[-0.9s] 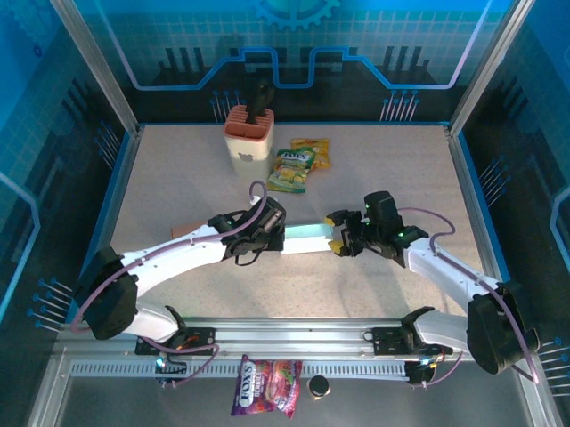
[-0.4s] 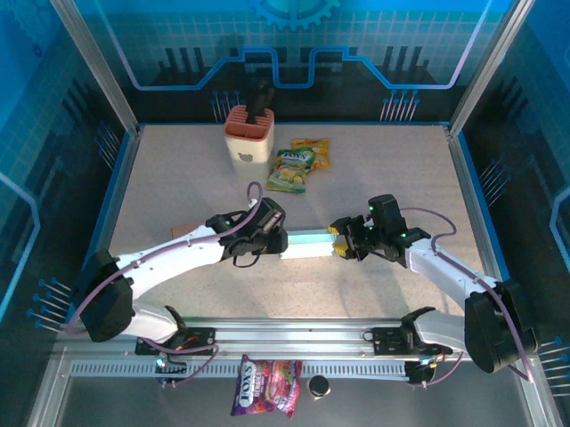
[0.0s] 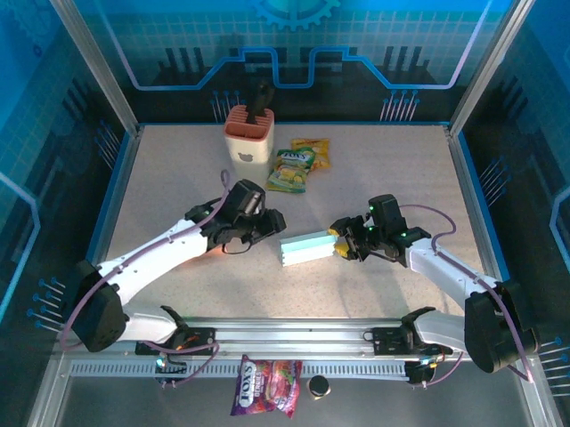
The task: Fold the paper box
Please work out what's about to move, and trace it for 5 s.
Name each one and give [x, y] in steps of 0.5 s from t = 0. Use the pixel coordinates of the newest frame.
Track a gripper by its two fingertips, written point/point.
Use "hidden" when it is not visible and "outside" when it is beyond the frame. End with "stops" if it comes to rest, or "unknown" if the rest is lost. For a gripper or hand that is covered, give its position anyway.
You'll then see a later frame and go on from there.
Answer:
light blue paper box: [308, 248] [308, 248] [309, 249] [312, 250] [312, 250] [315, 251] [319, 253] [320, 253] [319, 251] stops
robot's left gripper: [270, 232]/[283, 227] [275, 247]/[286, 240] [278, 252]/[287, 246] [282, 252]/[288, 248] [282, 251]/[289, 248] [284, 251]/[289, 249] [287, 252]/[293, 251] [291, 261]/[297, 261] [284, 268]/[294, 269] [254, 228]/[280, 222] [183, 201]/[212, 186]
robot's right gripper: [330, 232]/[336, 246] [330, 232]/[336, 246] [330, 233]/[337, 247] [336, 235]/[346, 249] [337, 240]/[346, 251] [337, 241]/[347, 253] [334, 237]/[341, 263] [334, 237]/[337, 255] [341, 232]/[355, 252] [352, 215]/[378, 223] [393, 210]/[426, 216]

